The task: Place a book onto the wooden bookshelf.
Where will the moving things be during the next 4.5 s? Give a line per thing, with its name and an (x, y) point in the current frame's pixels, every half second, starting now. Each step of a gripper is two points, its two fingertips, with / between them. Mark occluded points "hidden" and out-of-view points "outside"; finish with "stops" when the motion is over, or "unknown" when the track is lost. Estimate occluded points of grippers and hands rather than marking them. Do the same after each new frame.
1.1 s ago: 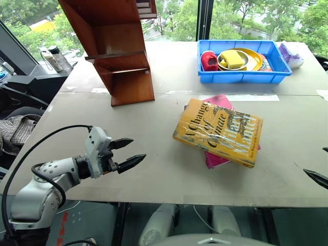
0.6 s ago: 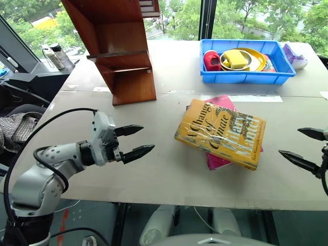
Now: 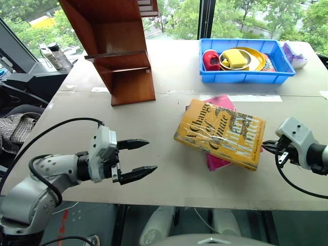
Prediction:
yellow hardcover book: (220, 133) (200, 129) (197, 130) (205, 129) (200, 124) (160, 83) (123, 39) (112, 33) (109, 36) (111, 44)
left gripper: (150, 142)/(158, 167) (148, 150)/(158, 172) (175, 145)/(172, 148) (187, 122)/(188, 140) (186, 122)/(185, 131) (155, 78)/(154, 91) (127, 28)/(126, 46) (120, 22)/(119, 39) (122, 20)/(122, 40) (120, 18)/(125, 59)
right gripper: (262, 142)/(261, 146) (238, 138)/(237, 142) (266, 144)/(254, 167) (271, 146)/(257, 175) (268, 139)/(251, 168) (270, 109)/(253, 136) (275, 74)/(256, 100) (276, 70)/(257, 96) (276, 67)/(257, 94) (275, 66)/(257, 93)

